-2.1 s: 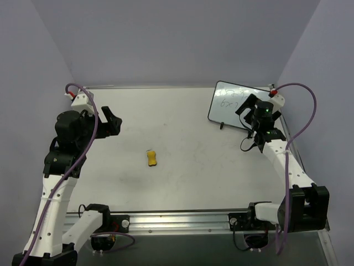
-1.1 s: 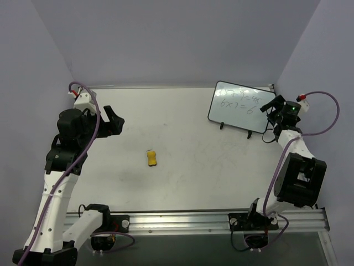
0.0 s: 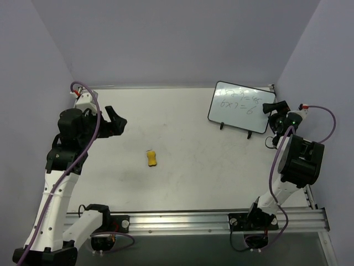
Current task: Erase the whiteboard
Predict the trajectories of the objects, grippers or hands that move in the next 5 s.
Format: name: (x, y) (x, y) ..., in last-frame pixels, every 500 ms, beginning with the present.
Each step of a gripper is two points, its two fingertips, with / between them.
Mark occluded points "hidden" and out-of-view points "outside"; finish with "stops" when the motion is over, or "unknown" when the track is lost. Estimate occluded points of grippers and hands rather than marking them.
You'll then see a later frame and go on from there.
small whiteboard with black frame: (241, 107) (241, 107) (239, 106) (237, 108) (235, 108) stops
robot's left gripper: (107, 121)/(126, 120) (108, 121)/(126, 120) (110, 121)/(127, 120) (111, 121)/(128, 120) (117, 130)/(133, 126) (133, 151)/(150, 145) (137, 155)/(153, 152) (138, 154)/(153, 152) (145, 155)/(158, 153) stops
robot's right gripper: (265, 104)/(272, 116) (266, 101)/(272, 111) (263, 106)/(267, 115) (260, 116)/(261, 120) (253, 122)/(254, 125) (248, 123)/(250, 126) (247, 122)/(249, 124) (246, 127)/(248, 129) stops

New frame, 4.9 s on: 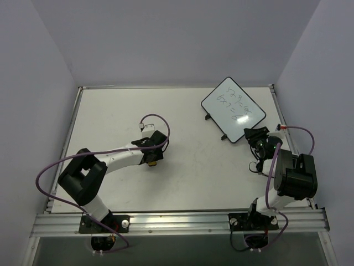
yellow eraser: (152, 158) (152, 158) (153, 158) (166, 142) (196, 109) (217, 106) (230, 106) (232, 111) (227, 115) (225, 114) (221, 110)
robot's left gripper: (147, 157)/(157, 155) (148, 157)/(156, 155) (149, 157)/(155, 155) (154, 147)/(160, 146) (193, 105)/(198, 105) (217, 101)/(222, 102) (227, 102)/(232, 103) (229, 108)/(234, 109) (225, 111)/(229, 112) (222, 111)/(227, 113) (218, 106)/(223, 107)
robot's right gripper: (246, 129)/(248, 131) (246, 129)/(248, 131) (247, 129)/(249, 131) (246, 129)/(249, 131) (243, 130)/(244, 132) (241, 132)/(243, 134) (240, 132)/(243, 136) (241, 133)/(244, 137) (243, 133)/(247, 138) (238, 134)/(242, 138) (234, 135)/(238, 140)

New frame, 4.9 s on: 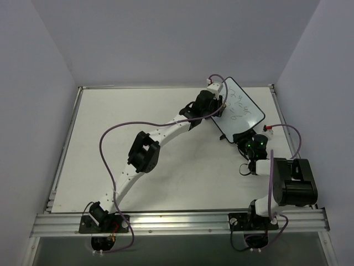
yellow eraser: (222, 110) (219, 114) (217, 114) (209, 109) (208, 109) (207, 109) (206, 108) (199, 100) (194, 99) (192, 98) (189, 99)
robot's left gripper: (218, 106)/(223, 108) (215, 110)/(220, 111) (214, 110)/(219, 112) (206, 105)/(211, 106) (205, 105)/(209, 106) (204, 105)/(209, 106) (204, 105)/(209, 106) (194, 96)/(199, 97) (192, 96)/(197, 96) (189, 96)/(193, 96) (186, 96)/(191, 96)
robot's right gripper: (234, 135)/(238, 139) (229, 136)/(231, 139) (225, 136)/(227, 138) (218, 138)/(220, 139) (217, 139)/(219, 140) (217, 139)/(218, 140) (208, 146)/(215, 150) (205, 123)/(215, 127) (244, 97)/(253, 103) (253, 87)/(261, 93) (251, 92)/(257, 96)

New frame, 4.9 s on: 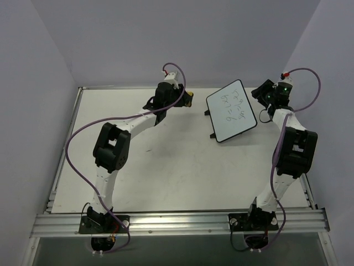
small whiteboard with black frame: (232, 110) (232, 110) (232, 110) (231, 110) (227, 109) (217, 112) (203, 118) (198, 121) stops
robot's right gripper: (253, 91)/(259, 96) (248, 90)/(254, 95) (245, 94)/(249, 98) (241, 94)/(242, 95) (235, 91)/(237, 92) (223, 94)/(224, 94) (205, 99)/(207, 99) (199, 103)/(200, 103) stops

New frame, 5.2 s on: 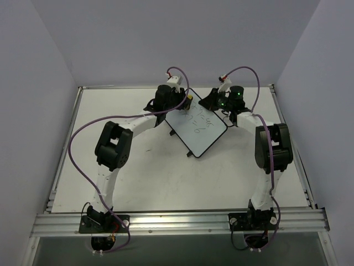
yellow eraser: (188, 103) (192, 109) (192, 115) (190, 121) (181, 105) (185, 100) (186, 101) (188, 101) (191, 103) (192, 104) (195, 109)
robot's left gripper: (186, 100)/(190, 100) (190, 106)/(195, 107) (195, 114)/(200, 115) (188, 117)/(193, 119) (178, 103)/(183, 104) (183, 95)/(187, 95) (184, 96)/(188, 96) (186, 99)/(190, 100) (188, 101)/(193, 102) (189, 101)/(193, 102) (194, 108)/(198, 109)

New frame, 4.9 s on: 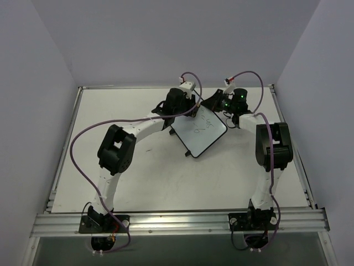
yellow eraser: (195, 110) (193, 107) (191, 105) (190, 106) (196, 109) (197, 111) (204, 118) (204, 122) (207, 126) (213, 131) (210, 132)
robot's left gripper: (193, 107)/(198, 108) (190, 107)/(195, 108) (186, 100)/(191, 100) (190, 105)/(194, 106) (195, 107)/(200, 108) (197, 109)/(201, 110) (215, 120)/(220, 122) (206, 121)/(210, 123) (205, 122)/(209, 123) (211, 128)/(216, 130) (204, 129)/(209, 131)

